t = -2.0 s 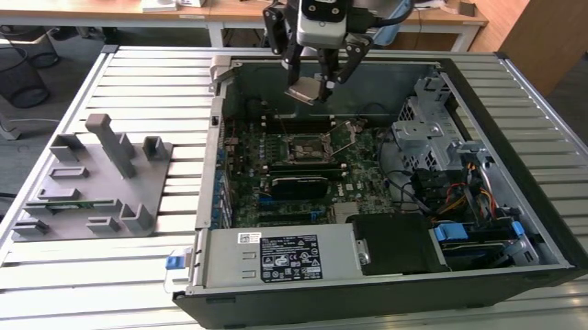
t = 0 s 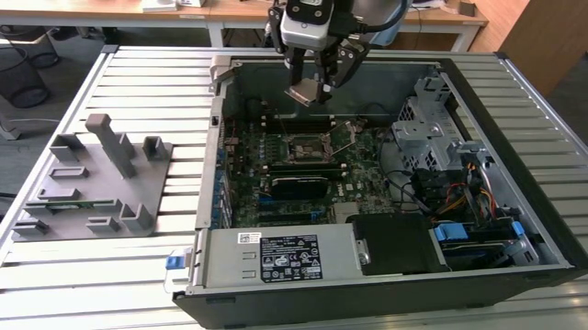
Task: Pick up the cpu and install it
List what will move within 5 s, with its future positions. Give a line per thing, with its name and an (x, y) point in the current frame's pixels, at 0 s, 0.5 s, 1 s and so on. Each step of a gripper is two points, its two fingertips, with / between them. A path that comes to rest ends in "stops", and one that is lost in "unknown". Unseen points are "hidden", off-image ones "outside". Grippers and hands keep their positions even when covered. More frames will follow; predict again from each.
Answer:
square silver CPU: (304, 93) (304, 94) (303, 95) (303, 97) (303, 99) (302, 100) (302, 102) (302, 104) stops
gripper: (319, 105)/(296, 90) (319, 106)/(297, 91) (318, 109)/(298, 93) (317, 112)/(298, 94) (316, 114)/(300, 96) (315, 115)/(300, 97) (314, 117)/(301, 98) (314, 119)/(301, 100) (313, 122)/(301, 103) stops

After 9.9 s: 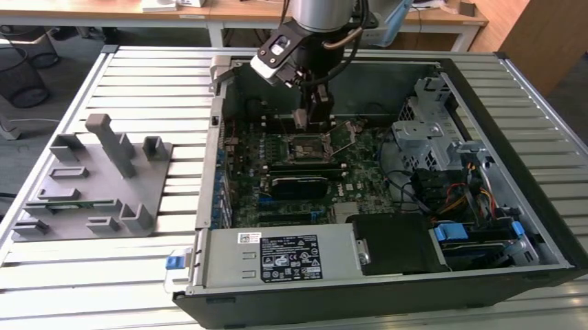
square silver CPU: (306, 117) (306, 120) (306, 122) (306, 124) (306, 125) (306, 125) (306, 125) stops
gripper: (310, 134)/(305, 115) (311, 136)/(306, 118) (310, 139)/(305, 120) (310, 140)/(305, 122) (310, 141)/(305, 123) (310, 141)/(305, 123) (309, 141)/(305, 123) (309, 142)/(305, 125) stops

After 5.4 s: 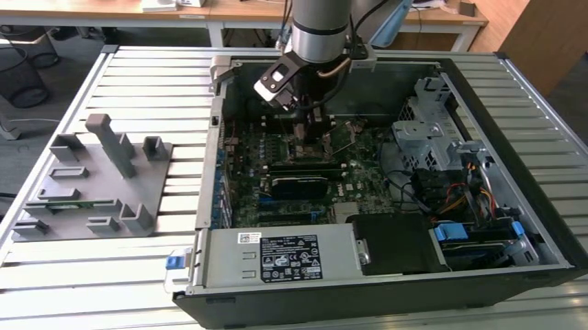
square silver CPU: (306, 131) (306, 133) (306, 135) (306, 136) (306, 138) (306, 140) stops
gripper: (308, 147)/(305, 130) (308, 149)/(305, 132) (308, 151)/(305, 134) (308, 152)/(305, 135) (308, 154)/(305, 137) (308, 155)/(305, 138) (308, 157)/(305, 140) stops

